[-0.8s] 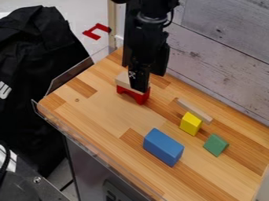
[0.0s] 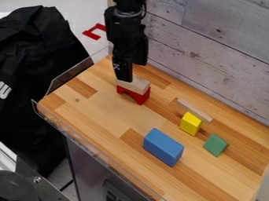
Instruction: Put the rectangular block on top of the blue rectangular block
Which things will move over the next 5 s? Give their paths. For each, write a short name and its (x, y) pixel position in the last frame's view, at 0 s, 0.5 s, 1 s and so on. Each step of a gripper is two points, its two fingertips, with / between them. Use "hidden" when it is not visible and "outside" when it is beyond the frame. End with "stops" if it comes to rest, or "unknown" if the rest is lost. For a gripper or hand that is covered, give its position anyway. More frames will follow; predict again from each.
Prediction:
plain wooden rectangular block: (133, 83) (133, 83) (133, 83) (133, 83) (133, 83) (132, 80) (132, 75) (152, 88) (174, 120) (169, 132) (169, 133)
black robot gripper: (124, 80)/(140, 63) (128, 84)/(142, 68) (127, 87)/(141, 71) (125, 90)/(139, 74) (127, 90)/(138, 77) (128, 86)/(137, 74) (128, 81)/(138, 68) (148, 95)/(159, 80) (171, 127)/(182, 111) (164, 139)/(176, 123) (164, 140)/(176, 124)

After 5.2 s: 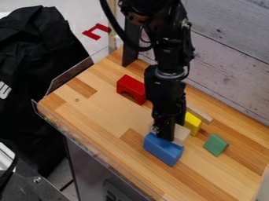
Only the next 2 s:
plain wooden rectangular block: (170, 132) (164, 137) (160, 140) (164, 138) (168, 137)
black robot gripper: (165, 139)/(177, 123) (159, 143)/(172, 127) (155, 146)/(168, 131) (158, 145)/(172, 130) (162, 143)/(176, 128)

